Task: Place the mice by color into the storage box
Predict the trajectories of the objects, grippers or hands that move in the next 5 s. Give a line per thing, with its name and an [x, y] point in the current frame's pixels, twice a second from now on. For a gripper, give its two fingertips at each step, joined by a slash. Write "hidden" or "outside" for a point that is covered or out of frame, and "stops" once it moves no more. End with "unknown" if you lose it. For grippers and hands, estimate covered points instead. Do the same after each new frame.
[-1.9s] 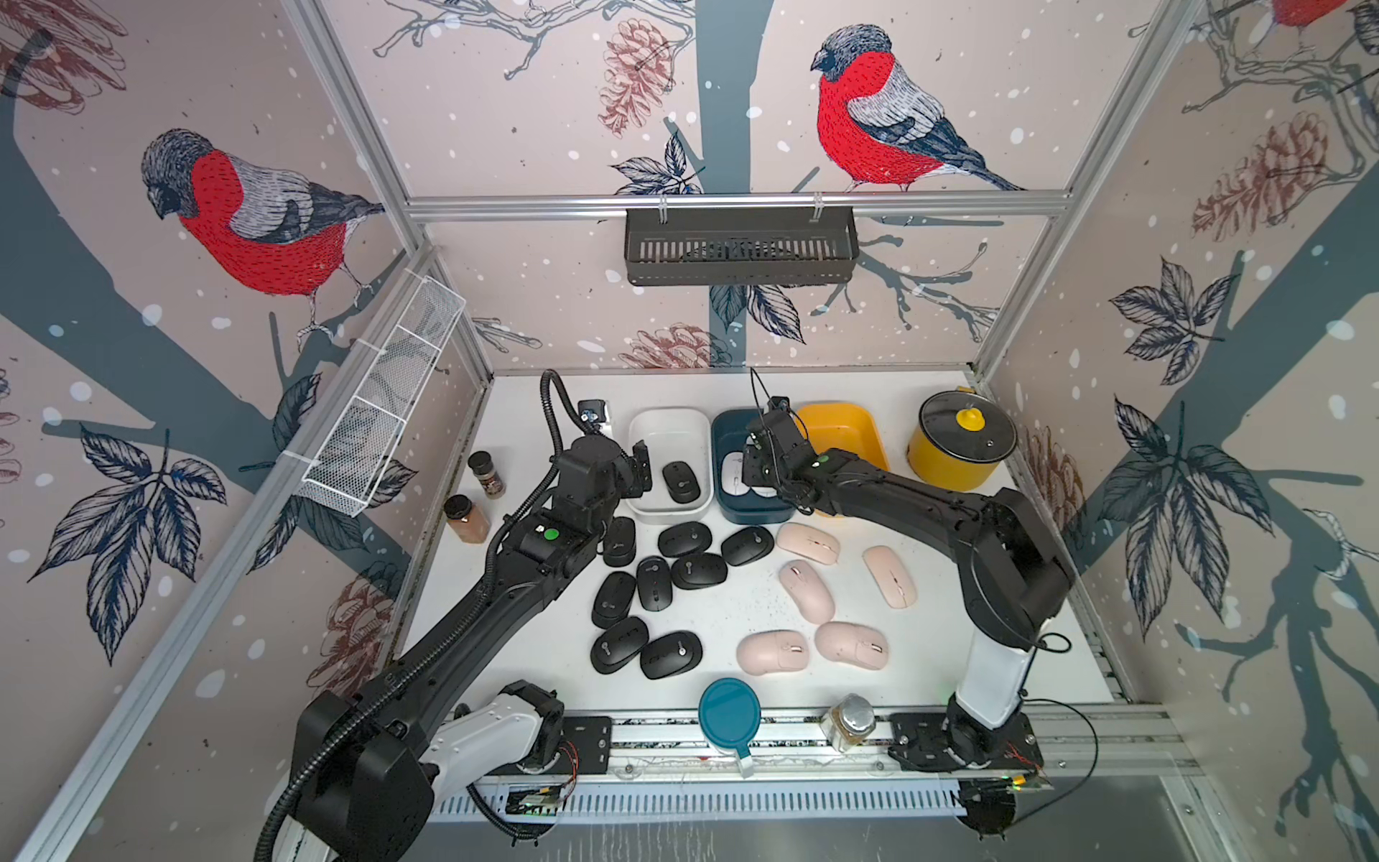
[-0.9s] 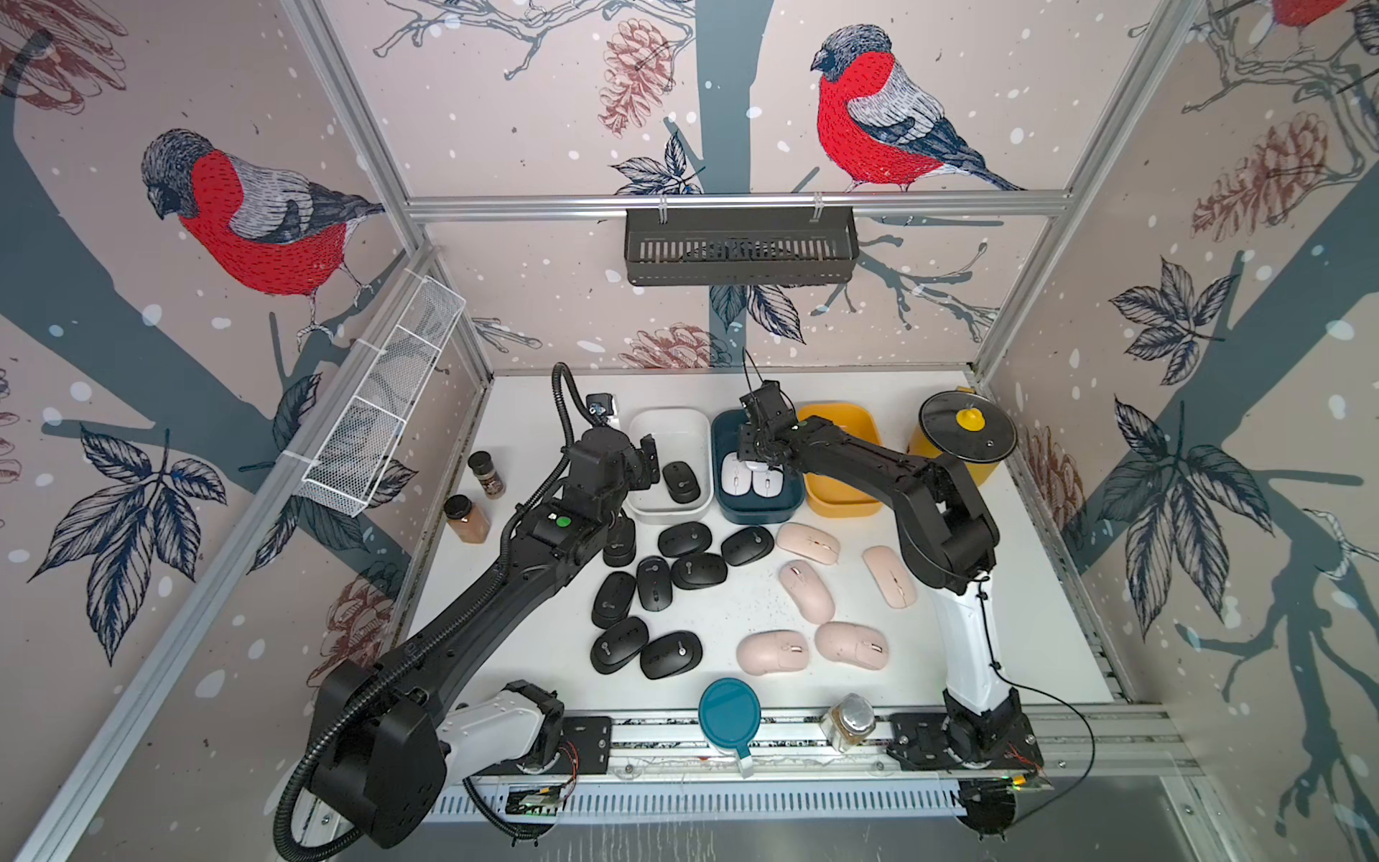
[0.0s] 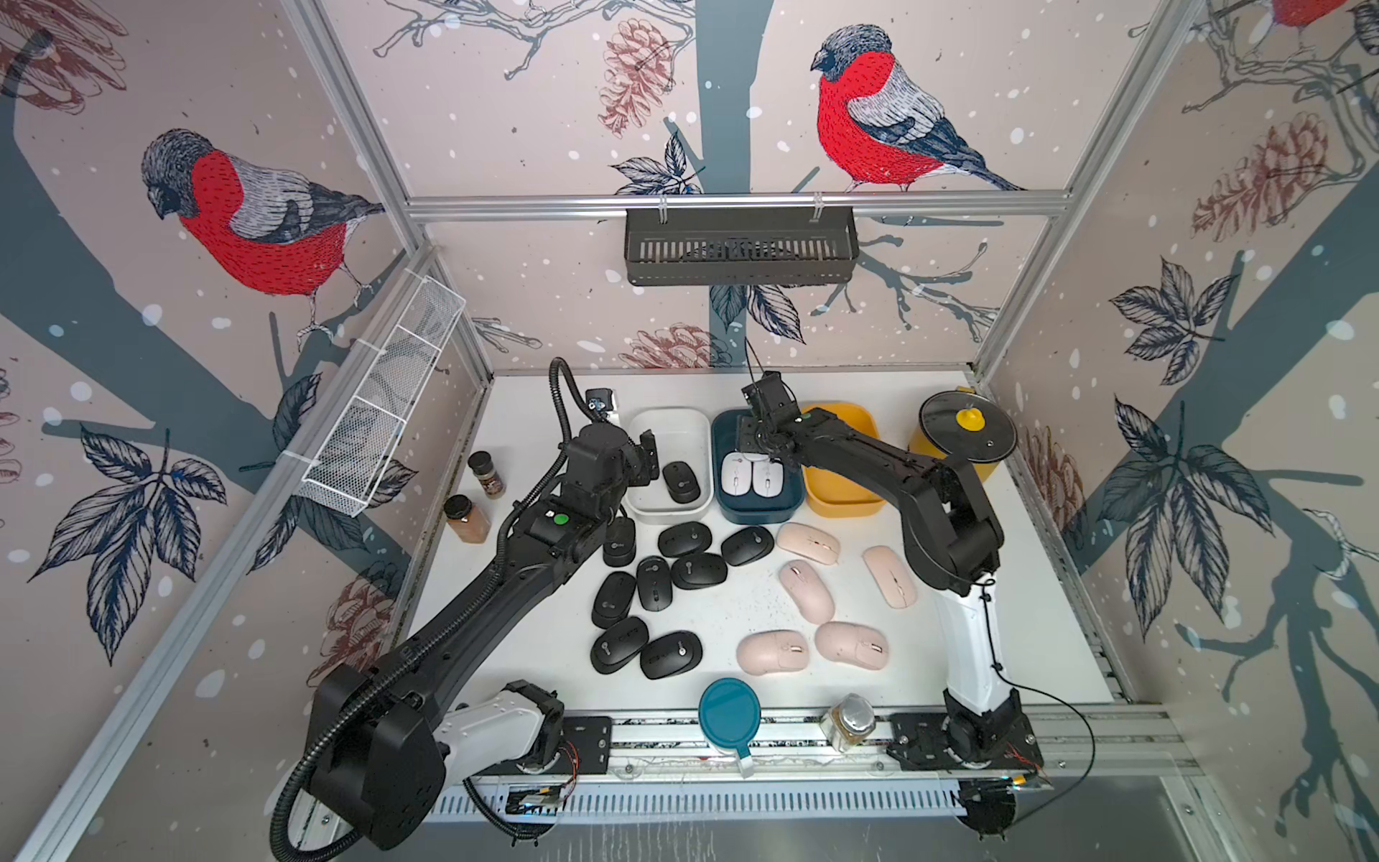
black computer mouse: [618, 541] [618, 541] [618, 541] [618, 541] [618, 541] [618, 541] hidden hidden hidden hidden [651, 476]
robot's left gripper: [603, 436]/[649, 433] [597, 479]/[641, 473] [604, 519]/[646, 514] [600, 544]/[640, 540] [607, 547]/[642, 543] [605, 545]/[635, 541] [591, 526]/[623, 519] [595, 481]/[629, 474] [629, 449]/[662, 446] [645, 466]/[675, 464] [643, 476]/[672, 472]
robot's right gripper: [739, 434]/[771, 435] [751, 447]/[786, 448] [760, 461]/[794, 462] [748, 464]/[780, 465] [746, 464]/[778, 465] [747, 466]/[779, 468] [752, 464]/[784, 466] [762, 454]/[795, 457] [772, 456]/[806, 459] [779, 461]/[813, 464] [785, 460]/[819, 465]

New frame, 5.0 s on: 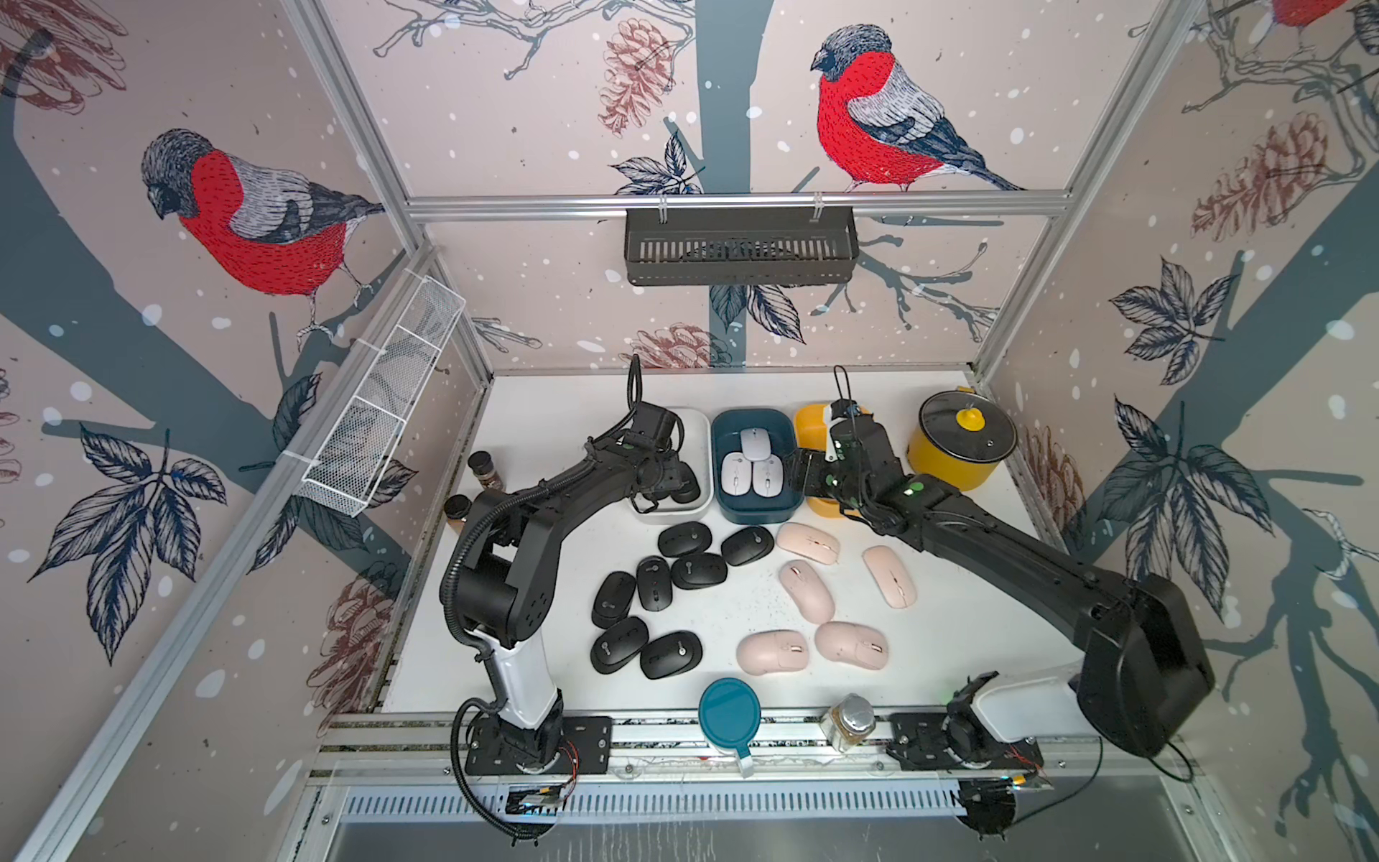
robot's left gripper: [643, 476]/[672, 472] [640, 476]/[668, 471] [641, 476]/[669, 470] [640, 466]/[674, 459] [638, 442]/[675, 435] [622, 525]/[663, 520] [631, 577]/[668, 570] [641, 578]/[672, 572] stops

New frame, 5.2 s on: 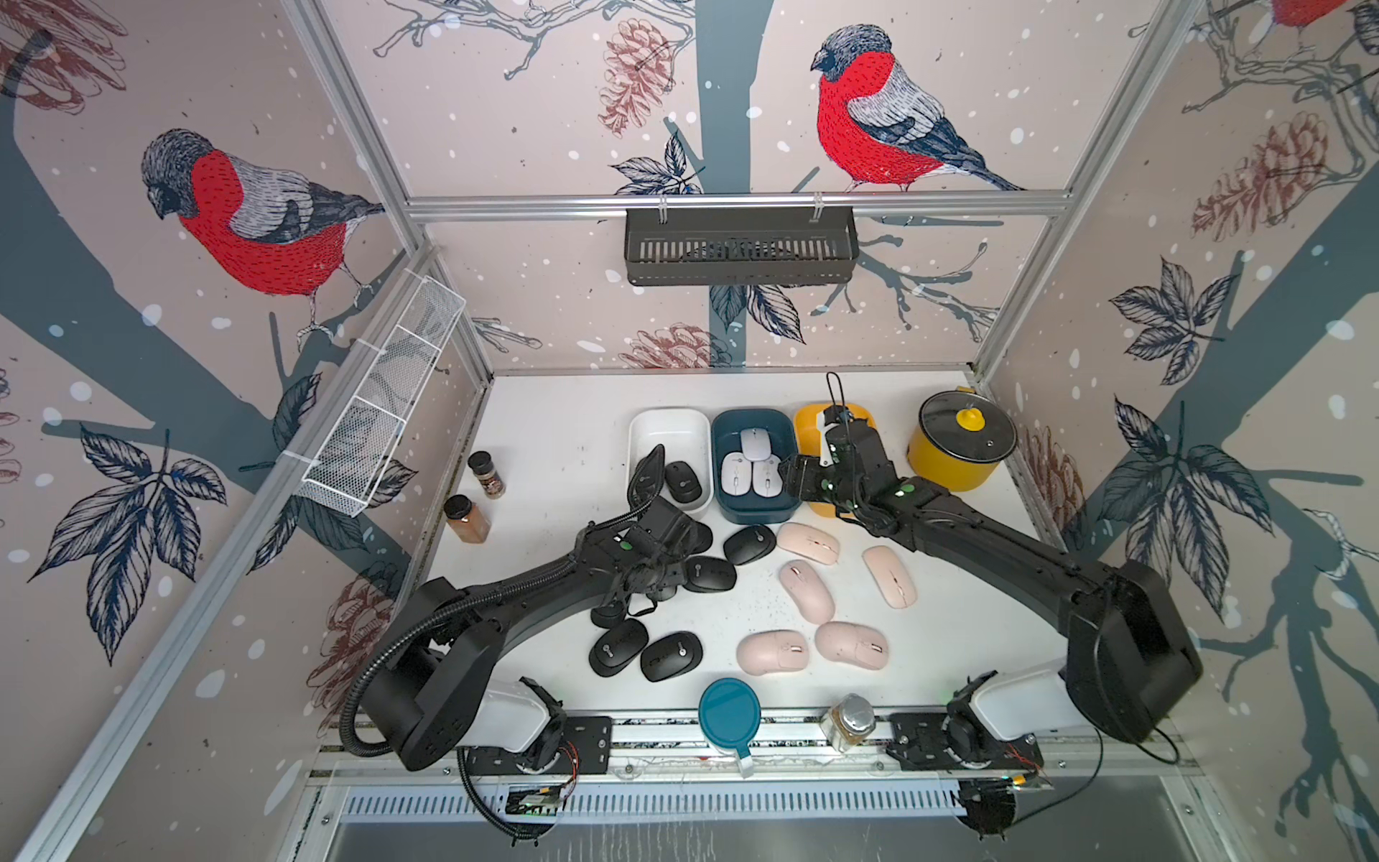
black computer mouse: [657, 575] hidden hidden hidden hidden hidden hidden hidden [683, 440] stops
robot's left gripper: [645, 570]/[676, 564] [642, 543]/[674, 536] [644, 488]/[677, 484] [651, 457]/[682, 454] [669, 448]/[698, 447] [672, 452]/[699, 449] [677, 444]/[704, 441] [675, 435]/[708, 432] [665, 457]/[702, 458] [683, 543]/[717, 557] [703, 550]/[733, 569]
robot's right gripper: [779, 467]/[813, 471] [780, 466]/[814, 470] [785, 463]/[819, 467] [791, 459]/[825, 464] [794, 457]/[829, 463] stops

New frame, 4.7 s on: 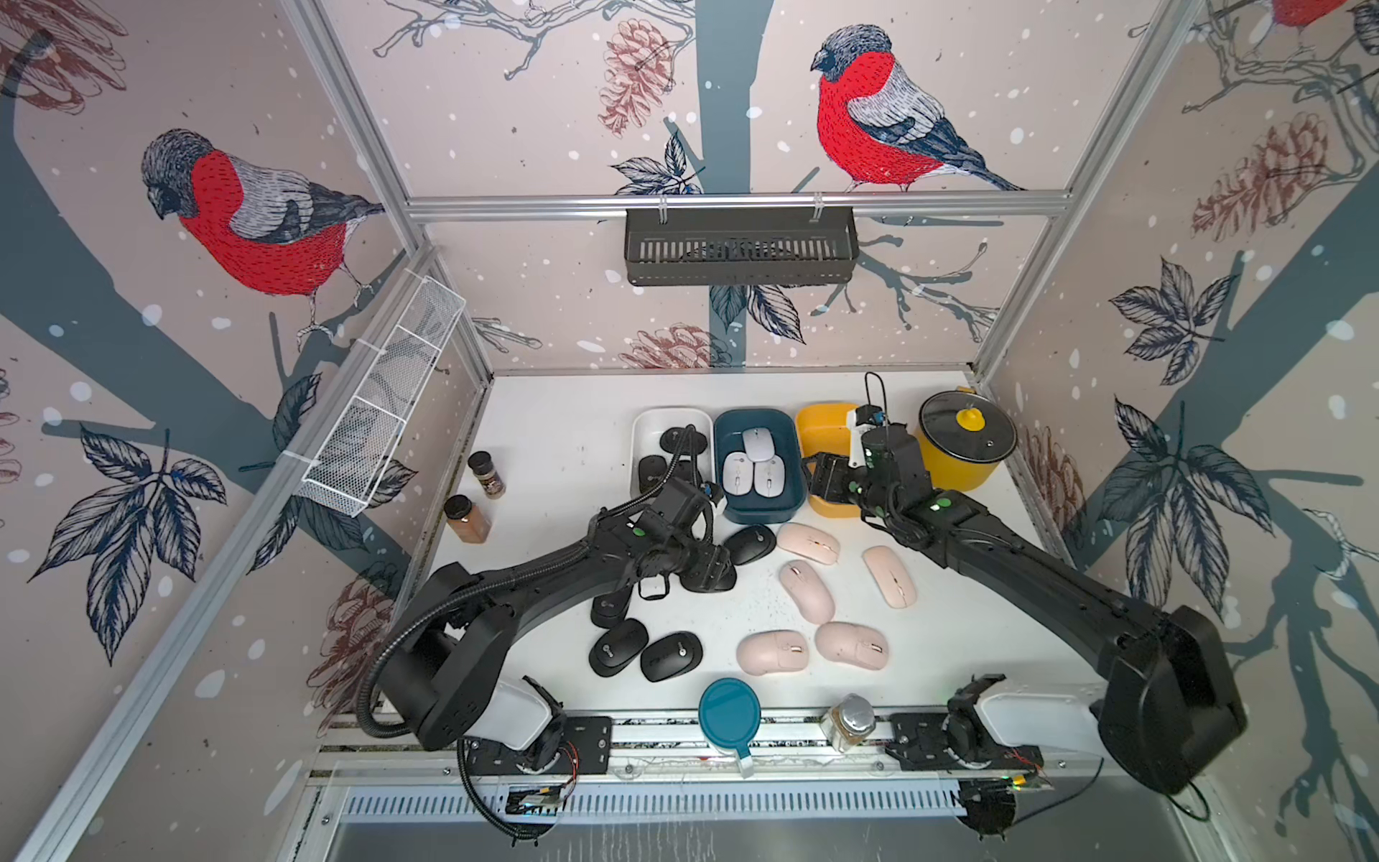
robot's left gripper: [696, 551]/[728, 567] [705, 550]/[735, 569] [697, 558]/[726, 579] [691, 568]/[721, 589] [693, 572]/[723, 596] [688, 574]/[715, 596] [691, 568]/[717, 586] [690, 538]/[719, 553] [695, 469]/[728, 479] [669, 449]/[702, 453] [656, 450]/[686, 450]

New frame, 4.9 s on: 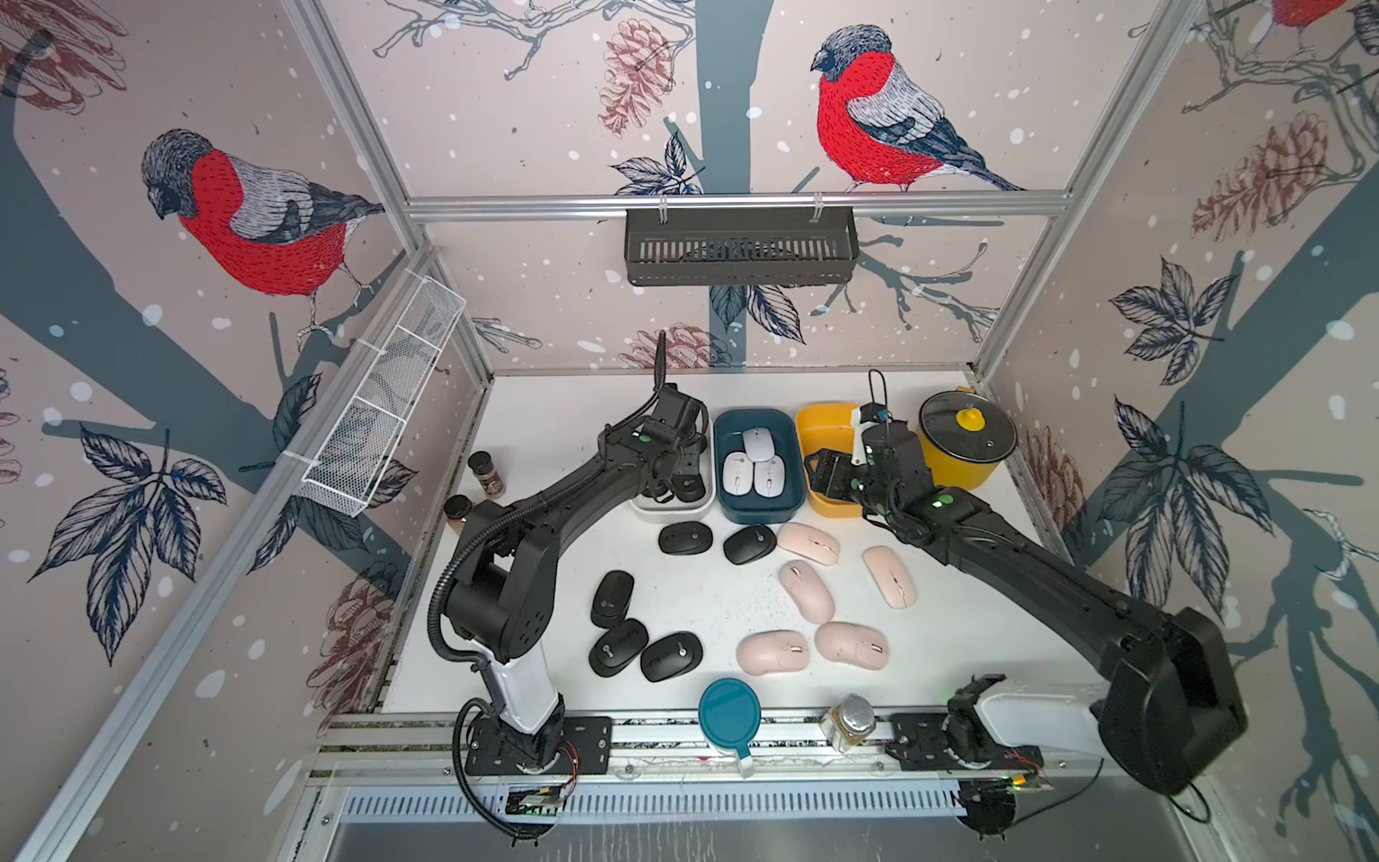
robot's left gripper: [658, 450]/[689, 451] [650, 450]/[678, 448] [643, 455]/[671, 451] [644, 452]/[672, 448] [643, 449]/[671, 445] [641, 444]/[676, 438] [650, 424]/[689, 418] [631, 460]/[672, 454] [608, 513]/[650, 507] [601, 559]/[644, 550] [595, 583]/[638, 572]
robot's right gripper: [807, 459]/[841, 467] [806, 459]/[841, 467] [807, 455]/[841, 463] [807, 455]/[842, 463] [808, 454]/[842, 463] [810, 458]/[844, 466] [813, 463]/[847, 470] [804, 473]/[839, 478] [795, 473]/[830, 478] [789, 477]/[823, 481] [784, 479]/[818, 483]

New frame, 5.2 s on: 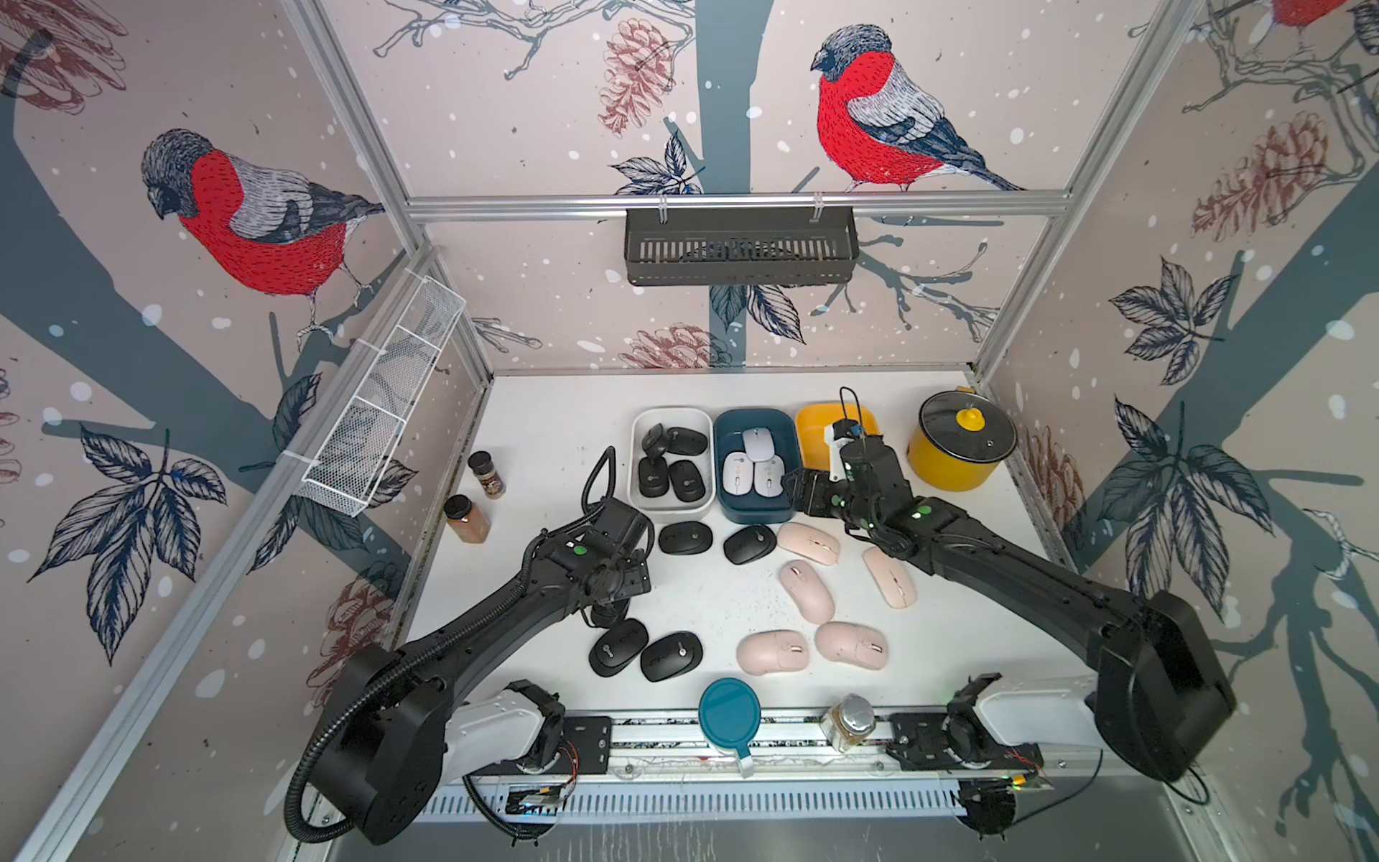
robot's left gripper: [594, 586]/[637, 575] [593, 597]/[637, 587] [593, 600]/[637, 591] [599, 602]/[640, 594] [605, 601]/[644, 595] [609, 596]/[646, 591] [606, 590]/[639, 584] [606, 561]/[639, 554] [615, 516]/[649, 509] [639, 470]/[672, 464] [655, 446]/[687, 442]

